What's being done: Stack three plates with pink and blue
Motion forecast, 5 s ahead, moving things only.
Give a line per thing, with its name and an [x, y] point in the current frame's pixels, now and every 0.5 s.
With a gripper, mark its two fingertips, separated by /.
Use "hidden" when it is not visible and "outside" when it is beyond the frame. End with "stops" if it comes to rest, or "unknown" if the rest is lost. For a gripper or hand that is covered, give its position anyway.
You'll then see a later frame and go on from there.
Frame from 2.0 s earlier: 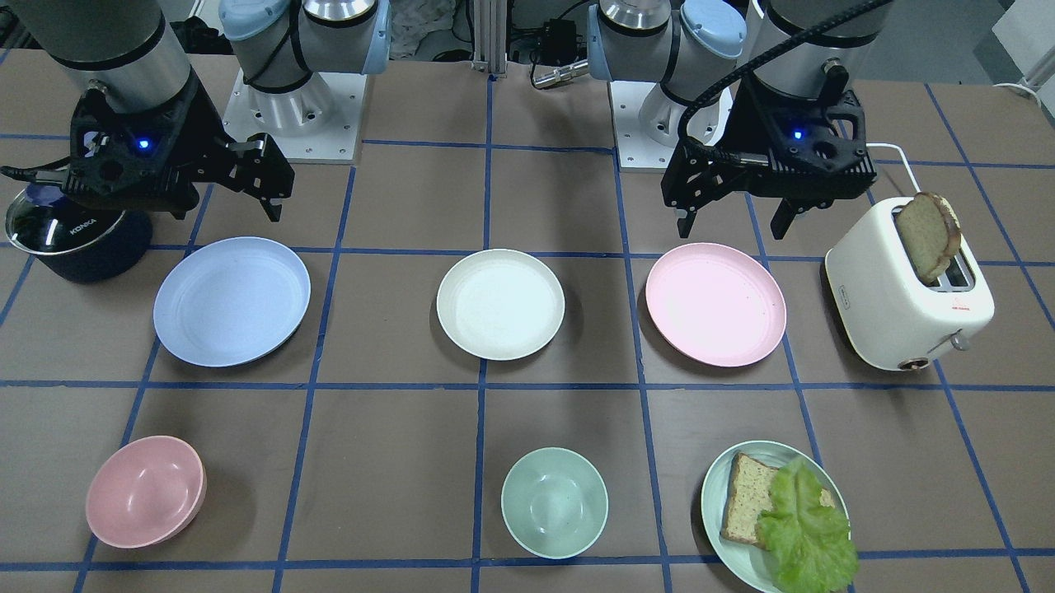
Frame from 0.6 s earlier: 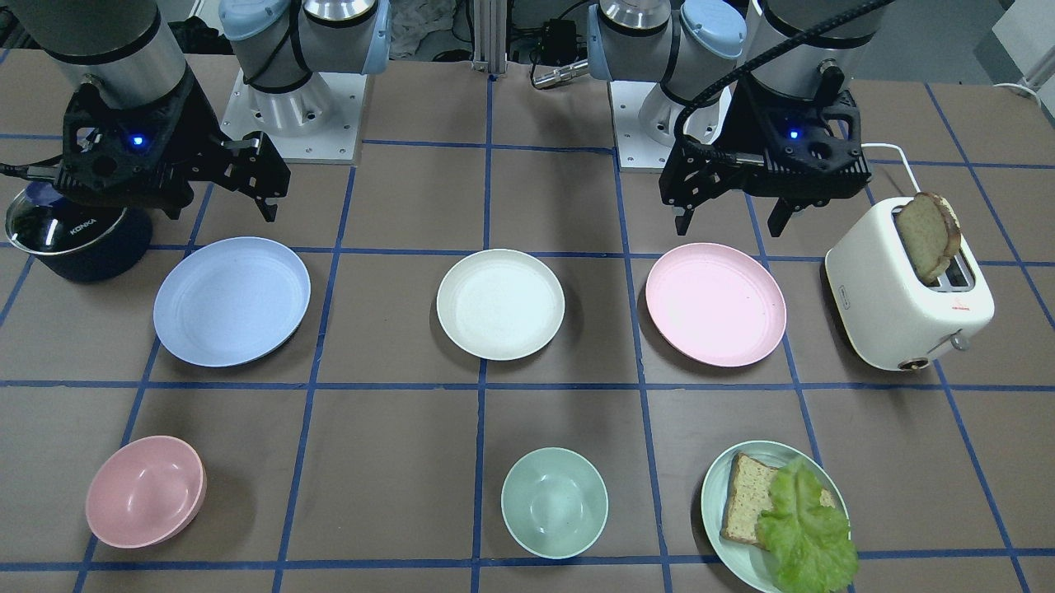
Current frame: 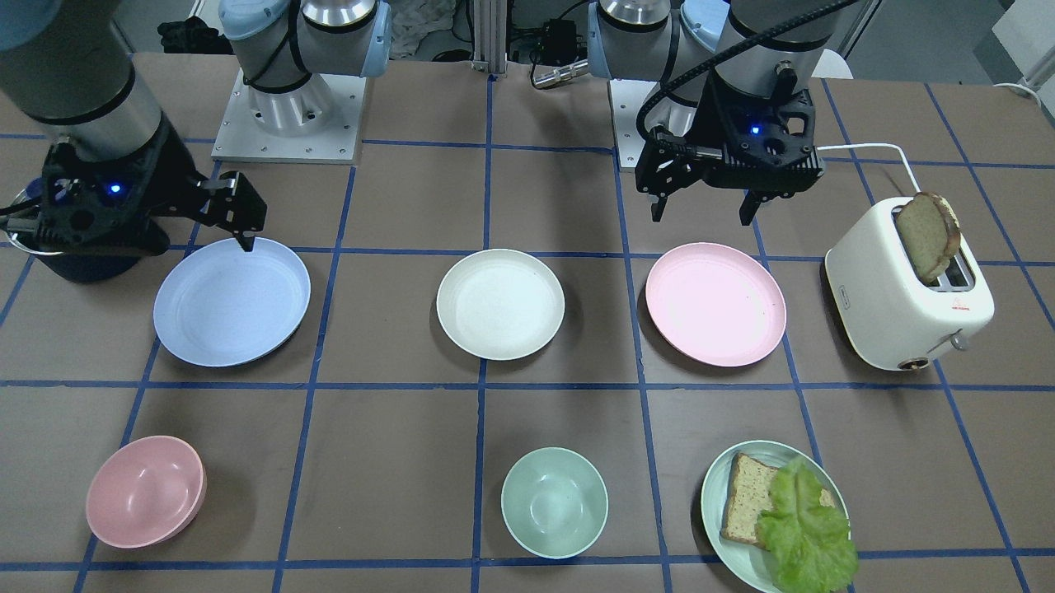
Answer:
pink plate: [715, 305] [715, 305] [715, 305] [715, 305] [715, 305] [715, 305] [715, 305] [714, 300] [710, 295] [697, 296] [684, 296]
robot's left gripper: [740, 221]/[659, 218] [736, 224]/[657, 220] [735, 226]/[657, 222] [707, 261]/[639, 256] [680, 290]/[622, 284] [672, 293]/[618, 288] [666, 288]/[629, 287] [660, 287]/[630, 286] [649, 289]/[639, 289] [644, 286]/[639, 286] [627, 281]/[624, 281]
robot's right gripper: [254, 240]/[168, 237] [181, 299]/[99, 302] [162, 322]/[86, 330] [165, 328]/[93, 336] [173, 316]/[108, 325] [180, 320]/[121, 330] [188, 316]/[141, 324] [191, 315]/[151, 322] [179, 317]/[167, 320] [174, 316]/[169, 317] [169, 313]/[167, 313]

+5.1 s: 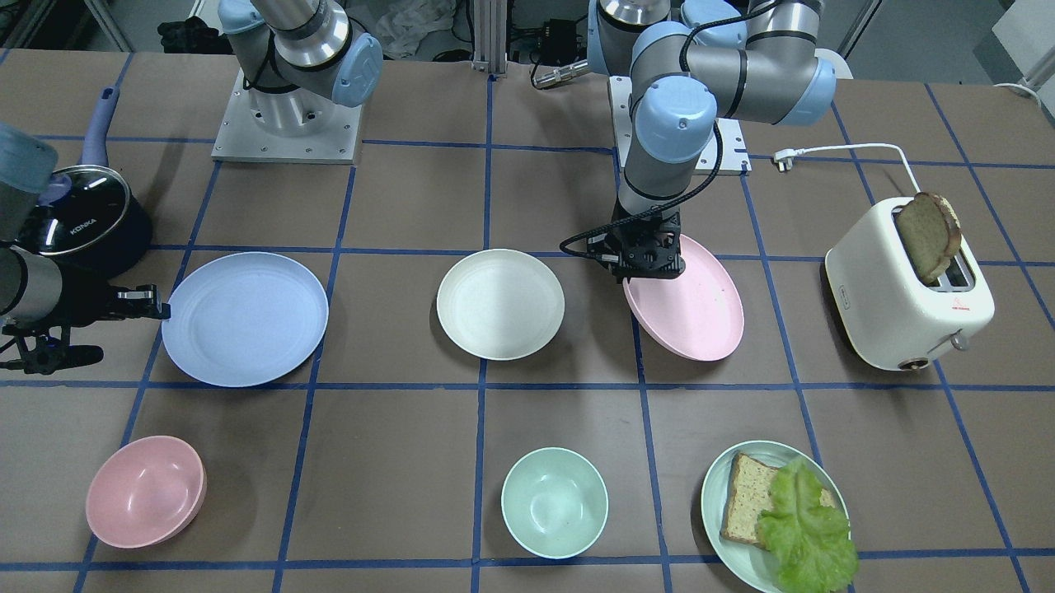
blue plate: [244, 318] [245, 314] [245, 310] [246, 307] [248, 307] [250, 308] [257, 308] [288, 309] [318, 309] [370, 309] [436, 307]
pink plate: [682, 296] [625, 293] [567, 289] [521, 288] [519, 295] stops
robot's left gripper: [622, 280]/[619, 279] [569, 262]/[565, 262] [490, 265]/[487, 266] [453, 278]/[450, 278] [452, 281]/[436, 282] [469, 264]/[408, 264] [547, 241]/[475, 236] [667, 228]/[587, 217] [756, 203]/[672, 193] [791, 189]/[709, 186] [793, 184]/[711, 183]
robot's right gripper: [169, 312]/[167, 313] [173, 309]/[171, 310] [173, 303]/[171, 303] [168, 303]/[167, 303] [171, 305]/[170, 305] [173, 303]/[171, 304] [179, 302]/[178, 303] [193, 301]/[192, 301] [229, 298]/[227, 298] [327, 281]/[325, 281] [406, 281]/[404, 281]

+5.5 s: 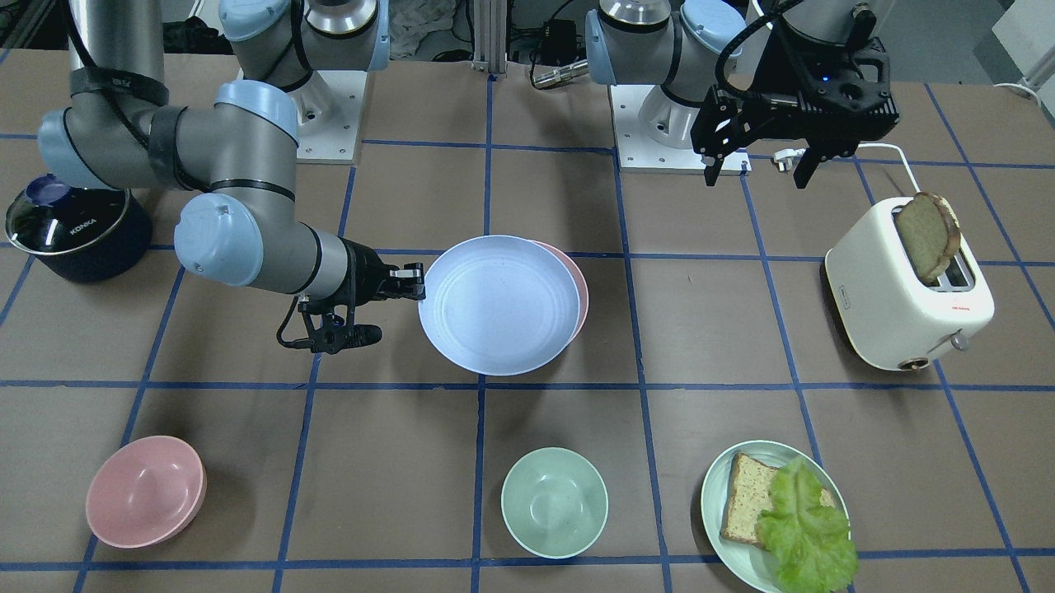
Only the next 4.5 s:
robot's right gripper: [425, 292]/[423, 292] [438, 286]/[436, 287] [447, 279]/[435, 282] [435, 291]/[383, 298] [376, 302]/[309, 306] [325, 282]/[248, 283] [316, 229]/[236, 230] [315, 201]/[234, 201] stops

